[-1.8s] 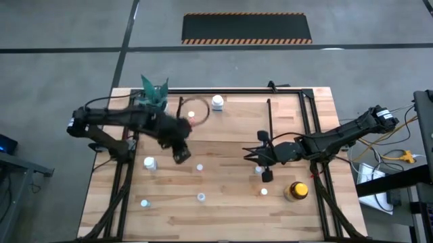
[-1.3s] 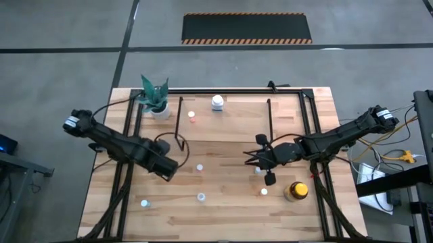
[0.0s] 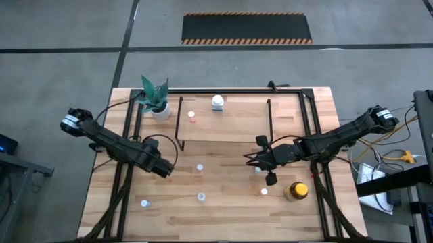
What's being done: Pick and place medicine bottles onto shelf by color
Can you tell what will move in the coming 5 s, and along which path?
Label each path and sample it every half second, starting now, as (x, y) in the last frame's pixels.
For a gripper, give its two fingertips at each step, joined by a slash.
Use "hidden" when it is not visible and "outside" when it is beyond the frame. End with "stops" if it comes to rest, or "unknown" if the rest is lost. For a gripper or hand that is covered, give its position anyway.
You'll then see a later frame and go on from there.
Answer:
robot's left gripper: (143, 159)/(153, 163) (144, 160)/(154, 164) (147, 160)/(154, 163) (150, 161)/(156, 165) (169, 175)/(173, 181) (202, 177)/(200, 186) (207, 131)/(205, 139) (208, 116)/(206, 123) (209, 117)/(207, 124) (213, 113)/(210, 122) (214, 112)/(211, 121)

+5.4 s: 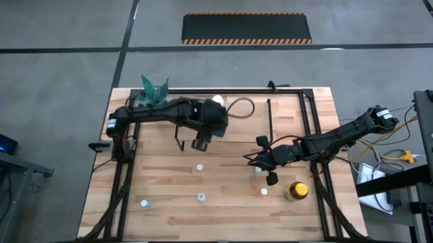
small green bottle with white cap: (258, 171) (258, 171) (258, 171) (258, 171) (258, 171) (258, 171) (258, 171) (258, 171) hidden (256, 178) (239, 149)
robot's left gripper: (215, 125)/(212, 134) (210, 127)/(209, 127) (209, 123)/(209, 124) (214, 135)/(214, 135) (218, 170)/(218, 171) (208, 162)/(208, 163) (204, 159)/(204, 160) stops
robot's right gripper: (247, 164)/(247, 164) (247, 164)/(247, 164) (247, 164)/(247, 164) (247, 164)/(247, 164) (250, 176)/(250, 176) (260, 177)/(260, 177) (257, 178)/(257, 170) (256, 174)/(257, 164) (256, 172)/(257, 167) (254, 180)/(254, 175) (239, 149)/(240, 144)

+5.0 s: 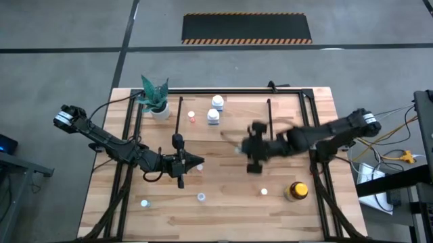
small green bottle with white cap: (239, 149) (242, 109) stops
robot's right gripper: (239, 149)/(240, 144) (243, 106)/(244, 102) (241, 108)/(243, 104) (241, 107)/(244, 100) (257, 117)/(261, 111) (279, 140)/(288, 135) (283, 148)/(294, 144) (283, 151)/(294, 147) (281, 153)/(292, 150) (283, 153)/(290, 150) (288, 139)/(296, 136)

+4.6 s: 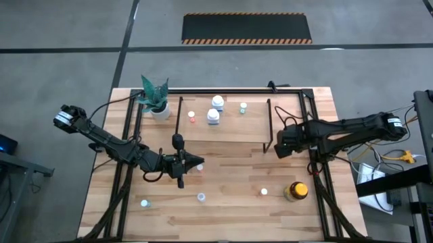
orange pill bottle with white cap: hidden hidden (274, 122) (260, 121) hidden hidden hidden hidden (249, 119) stops
robot's left gripper: (204, 160)/(204, 161) (204, 160)/(204, 160) (204, 159)/(204, 160) (204, 157)/(204, 158) (204, 156)/(204, 156) (191, 174)/(191, 174) (189, 174)/(189, 175) (189, 174)/(189, 175) (189, 174)/(189, 175) (197, 180)/(197, 181) (200, 171)/(202, 181)
robot's right gripper: (284, 152)/(292, 149) (287, 134)/(295, 131) (276, 123)/(283, 119) (254, 122)/(259, 115) (249, 121)/(253, 114) (249, 122)/(253, 114) (249, 124)/(253, 116) (246, 124)/(252, 113) (244, 128)/(248, 115) (244, 170)/(243, 156) (247, 187)/(244, 174)

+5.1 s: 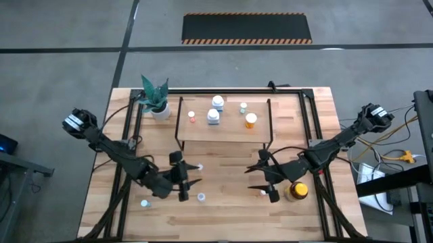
small pale pink bottle with white cap: (200, 169) (200, 169) (200, 169) (200, 169) (201, 165) (196, 141) (188, 127) (185, 129) (186, 130) (187, 131) hidden
robot's left gripper: (199, 169)/(201, 179) (200, 162)/(202, 170) (201, 163)/(203, 171) (201, 165)/(202, 170) (207, 169)/(208, 174) (203, 143)/(204, 149) (188, 124)/(191, 128) (186, 125)/(188, 129) (186, 126)/(189, 130) stops

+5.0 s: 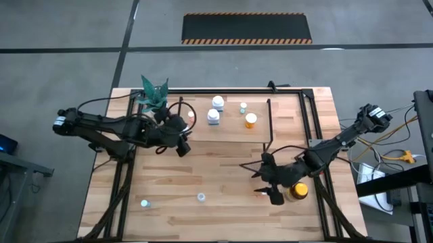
small coral bottle with white cap: (262, 192) hidden hidden hidden hidden hidden hidden hidden hidden hidden (230, 119)
robot's left gripper: (188, 125)/(192, 131) (194, 130)/(197, 137) (194, 131)/(197, 138) (194, 131)/(197, 138) (194, 131)/(197, 138) (202, 139)/(204, 146) (201, 136)/(203, 144) (194, 134)/(196, 142) stops
robot's right gripper: (253, 192)/(251, 180) (265, 204)/(263, 192) (264, 201)/(262, 190) (262, 199)/(261, 190) (262, 197)/(262, 192) (250, 190)/(250, 185) (232, 144)/(233, 139) (231, 123)/(232, 118) (229, 120)/(230, 116) (227, 121)/(229, 116) (230, 119)/(234, 111)

